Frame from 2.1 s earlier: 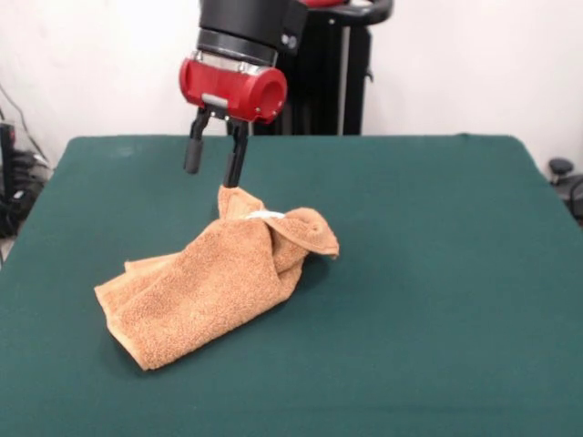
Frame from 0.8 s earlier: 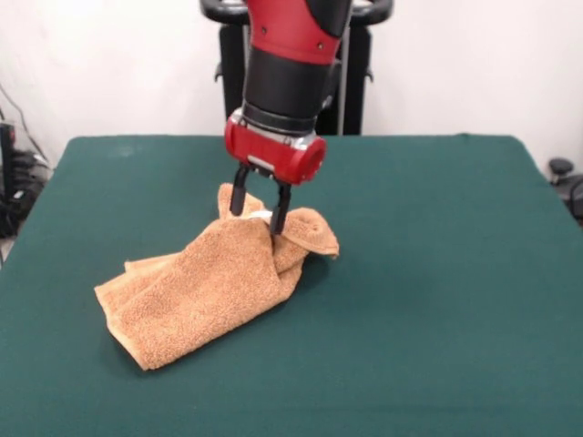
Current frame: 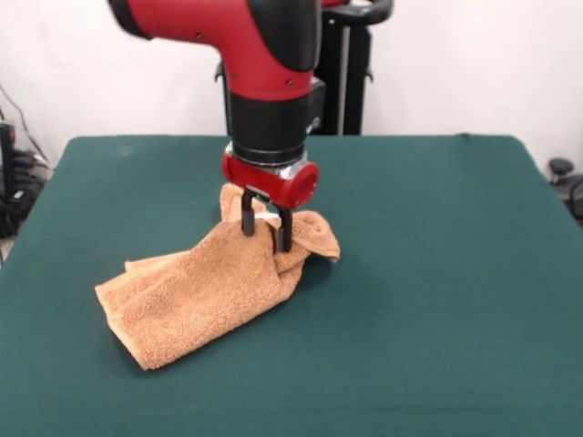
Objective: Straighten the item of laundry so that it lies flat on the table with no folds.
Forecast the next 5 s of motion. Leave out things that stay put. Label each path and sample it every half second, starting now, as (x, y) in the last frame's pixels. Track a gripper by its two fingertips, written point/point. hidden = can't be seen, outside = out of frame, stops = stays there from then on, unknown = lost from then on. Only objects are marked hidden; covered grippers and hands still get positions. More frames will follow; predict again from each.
orange towel: (220, 276) (225, 268) (236, 268) (242, 273) (241, 274) (237, 276) (236, 277) (235, 278) (233, 276) stops
gripper: (280, 249)/(255, 236) (295, 243)/(271, 231) (309, 240)/(283, 228) (322, 251)/(292, 239) (317, 253)/(287, 241) (309, 255)/(281, 243) (292, 253)/(292, 253) (291, 253)/(291, 253) (288, 252)/(288, 252) (264, 226)/(264, 226) (278, 219)/(276, 218)

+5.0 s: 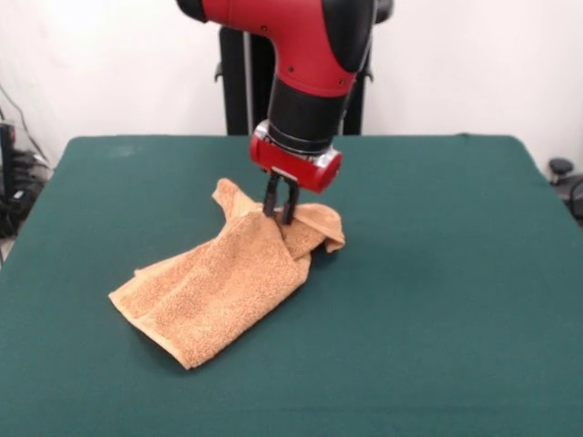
orange towel: (230, 273) (240, 268) (258, 255) (256, 258) (251, 261) (243, 262) (239, 261) stops
gripper: (278, 219)/(276, 218) (303, 219)/(276, 205) (325, 227)/(299, 212) (318, 233)/(294, 214) (312, 236)/(288, 218) (305, 243)/(282, 225) (302, 247)/(278, 233) stops

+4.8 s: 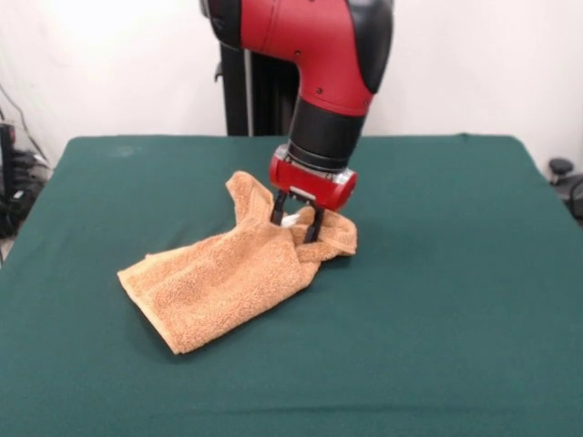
orange towel: (239, 264) (239, 264) (239, 264) (239, 264) (239, 265) (238, 266) (238, 266) (236, 267) (236, 267) (225, 291) (220, 341)
gripper: (303, 246)/(279, 235) (302, 246)/(280, 235) (302, 246)/(280, 235) (302, 246)/(281, 235) (301, 246)/(281, 236) (302, 249)/(277, 234) (302, 249)/(277, 234) (289, 244)/(285, 242) (289, 244)/(285, 242) (283, 257)/(279, 255) (293, 265)/(293, 265)

